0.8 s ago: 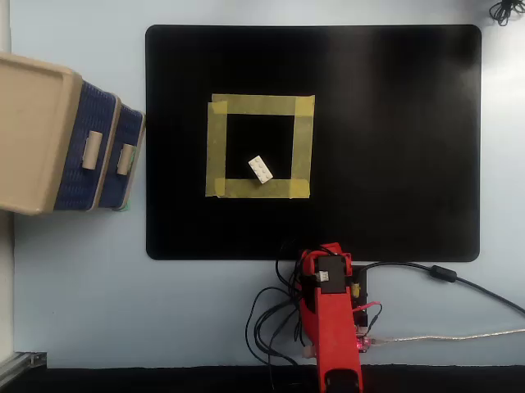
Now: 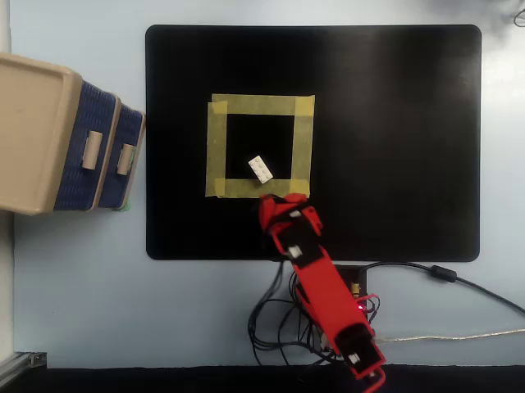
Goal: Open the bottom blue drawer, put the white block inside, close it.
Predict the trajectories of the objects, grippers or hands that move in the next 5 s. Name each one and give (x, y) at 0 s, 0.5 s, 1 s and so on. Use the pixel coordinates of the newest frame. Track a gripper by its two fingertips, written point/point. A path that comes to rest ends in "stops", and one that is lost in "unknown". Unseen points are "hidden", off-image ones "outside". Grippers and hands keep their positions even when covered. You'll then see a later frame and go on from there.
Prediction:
blue drawer with beige handle: (89, 151) (89, 151) (89, 151) (89, 151) (133, 162) (144, 165) stops
white block: (261, 170) (261, 170) (261, 170) (261, 170) (261, 170) (261, 170) hidden hidden (242, 159) (190, 144) (133, 163)
red robot gripper: (265, 197)/(275, 198) (201, 178)/(213, 177) (137, 159)/(152, 156) (118, 157)/(133, 154) (163, 168)/(177, 167) (198, 168)/(225, 170) (229, 173)/(255, 167) (251, 177)/(270, 165) (232, 163)/(251, 157) (172, 143)/(202, 143) (127, 167)/(154, 166)

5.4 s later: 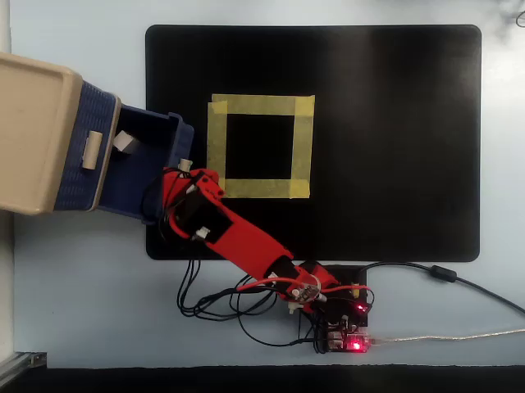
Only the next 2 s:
blue drawer with beige handle: (144, 165) (116, 158) (89, 151) stops
red robot gripper: (167, 170)/(188, 171) (144, 162)/(163, 163) (173, 165)/(189, 165) (279, 211)/(291, 207) (313, 262)/(325, 259)

